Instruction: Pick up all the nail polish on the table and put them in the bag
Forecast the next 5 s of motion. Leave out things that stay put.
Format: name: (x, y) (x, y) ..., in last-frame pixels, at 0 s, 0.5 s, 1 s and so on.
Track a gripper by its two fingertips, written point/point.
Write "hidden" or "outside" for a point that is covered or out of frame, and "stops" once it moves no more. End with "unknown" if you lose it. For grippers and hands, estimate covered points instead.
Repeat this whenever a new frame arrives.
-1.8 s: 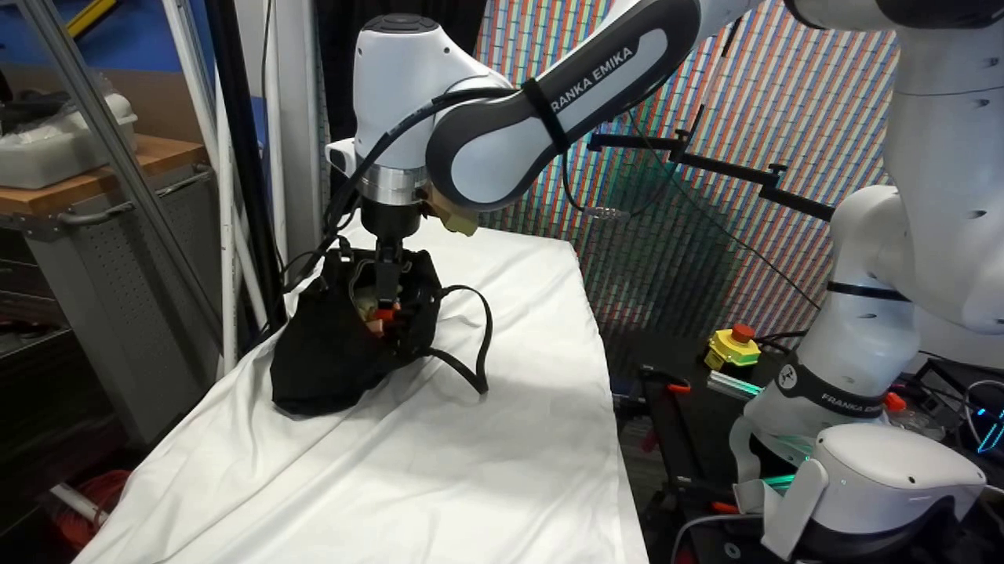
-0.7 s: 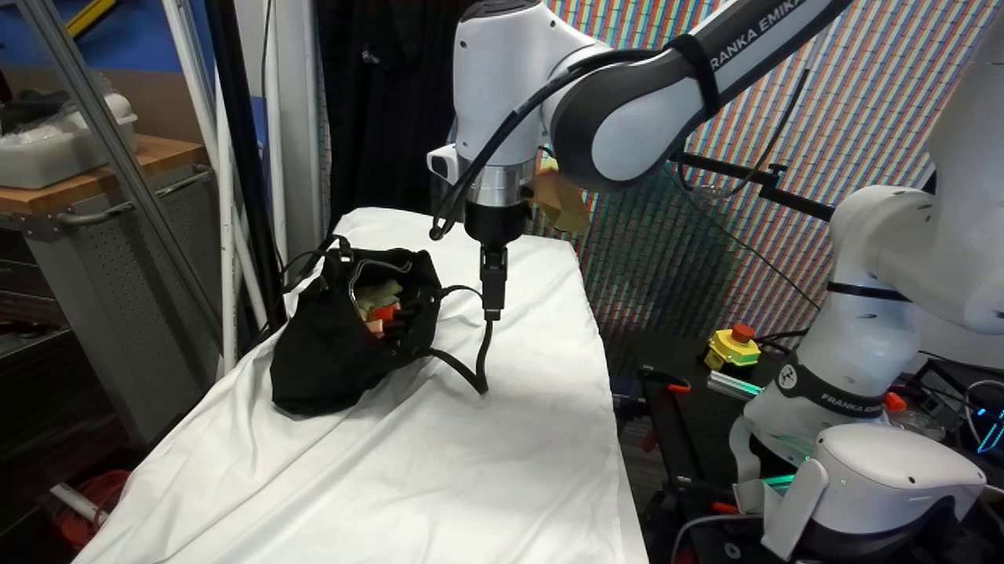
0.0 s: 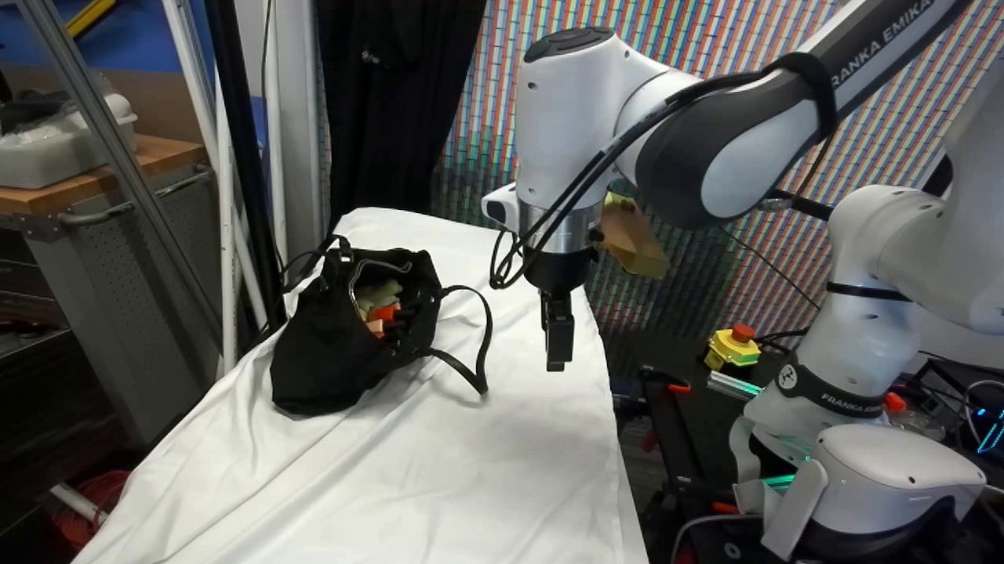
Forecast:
gripper: (547, 319)/(554, 366) (567, 359)/(579, 415) (563, 389)/(578, 449) (563, 444)/(583, 517) (571, 492)/outside (581, 517)/outside (595, 533)/outside (606, 547)/outside (603, 561)/outside (600, 562)/outside (596, 562)/outside

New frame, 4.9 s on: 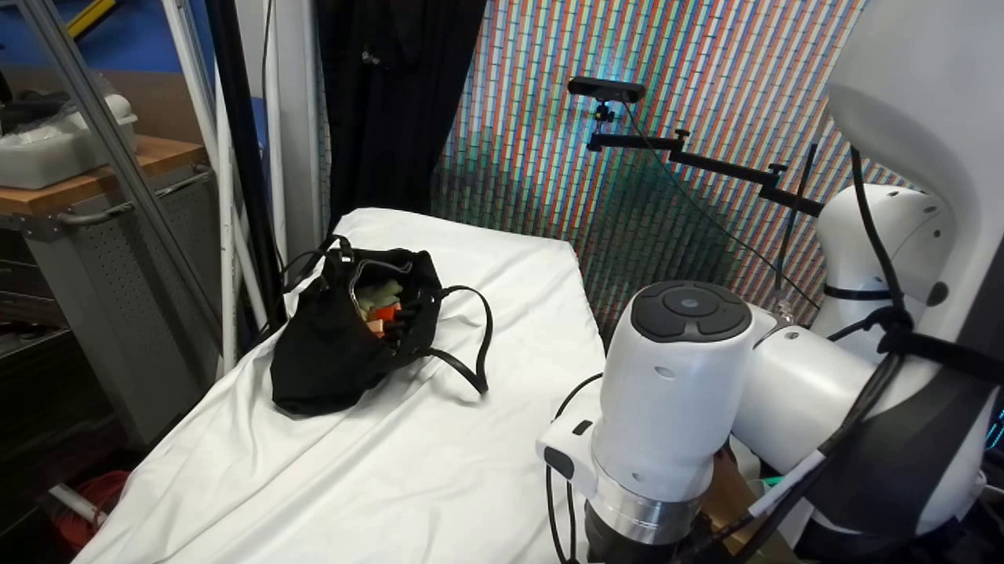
pink nail polish bottle: hidden hidden hidden hidden hidden hidden (528, 528) (476, 436) (423, 344) (389, 298) (374, 307)
gripper: (596, 562)/outside (592, 562)/outside (587, 557)/outside outside outside outside (533, 507)/(531, 541) (477, 421)/(467, 445) (433, 328)/(419, 343) (407, 288)/(392, 300) (386, 290)/(369, 302)

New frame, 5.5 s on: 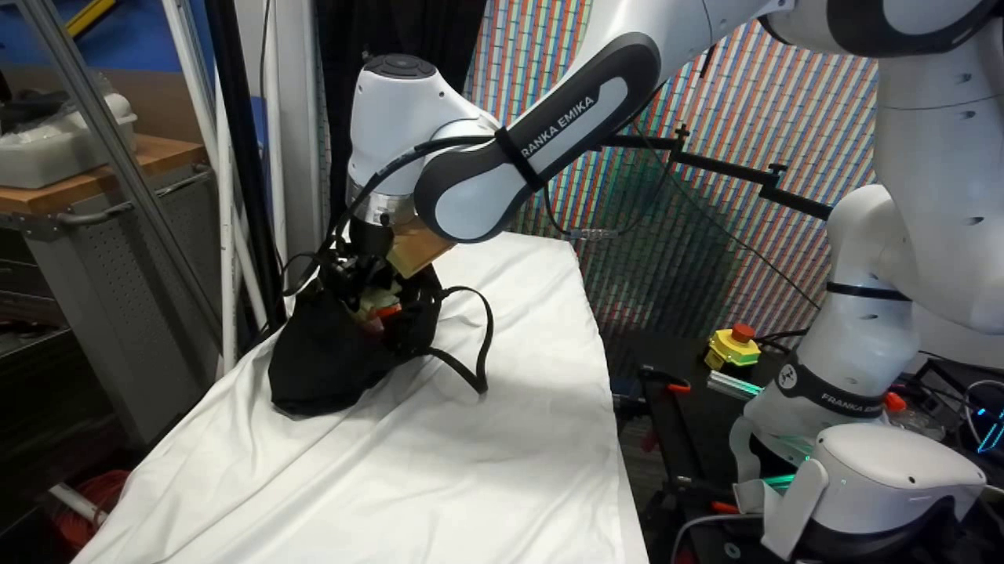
gripper: (384, 286)/(353, 307) (396, 280)/(359, 309) (431, 290)/(401, 322) (481, 322)/(461, 364) (518, 370)/(509, 425) (533, 412)/(530, 480) (524, 453)/(518, 533) (497, 503)/outside (482, 543)/outside outside outside

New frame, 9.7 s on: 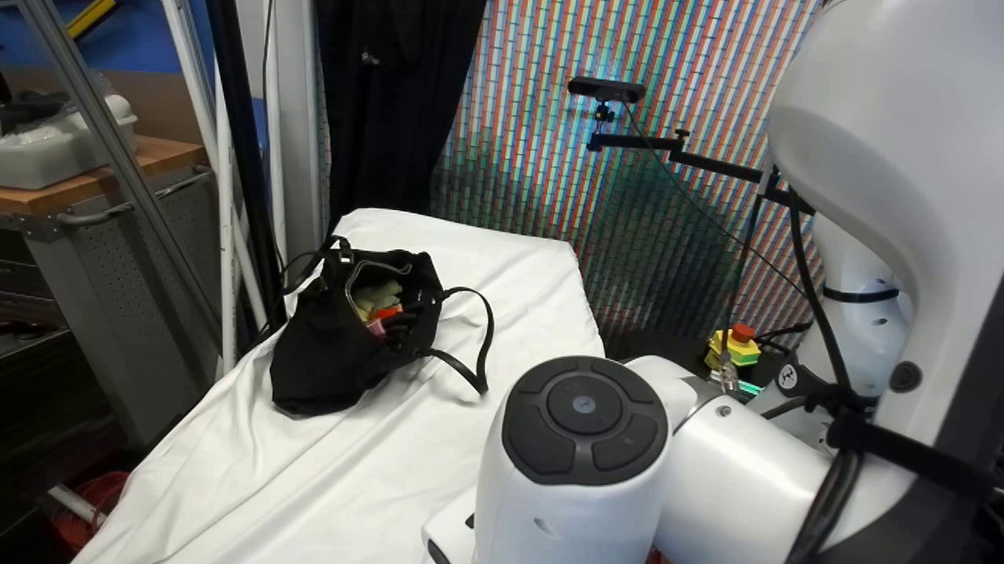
mauve nail polish bottle: hidden hidden hidden hidden (411, 395) (392, 319) (375, 296) (360, 294) (360, 306) stops
gripper: outside outside outside (445, 476)/(437, 511) (417, 379)/(407, 405) (399, 310)/(386, 329) (382, 285)/(367, 302) (367, 285)/(351, 300) (374, 273)/(341, 303) (391, 274)/(362, 313) (463, 239)/(451, 284)

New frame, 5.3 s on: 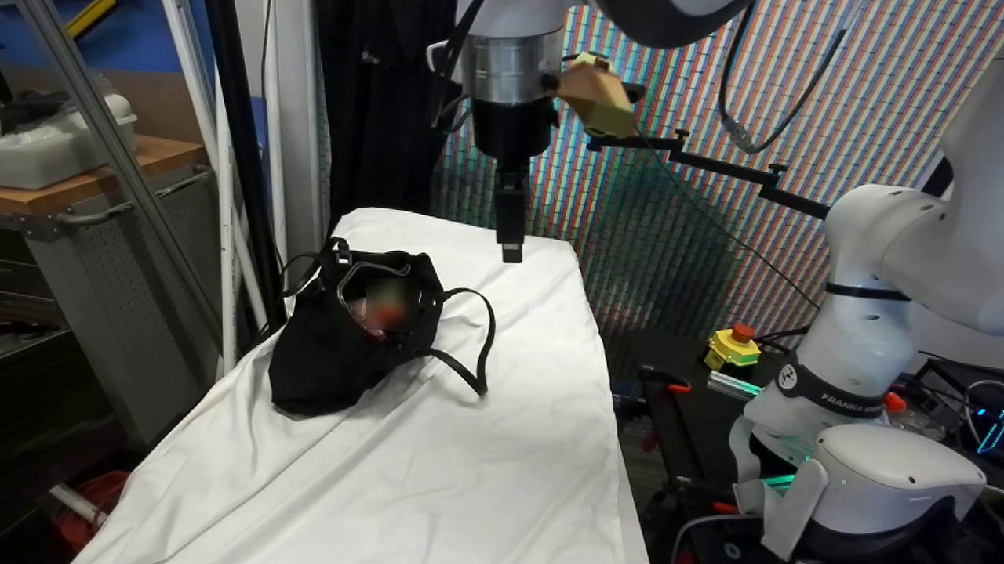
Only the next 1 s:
gripper: (515, 212)/(512, 256) (590, 182)/(598, 220) (611, 172)/(621, 206)

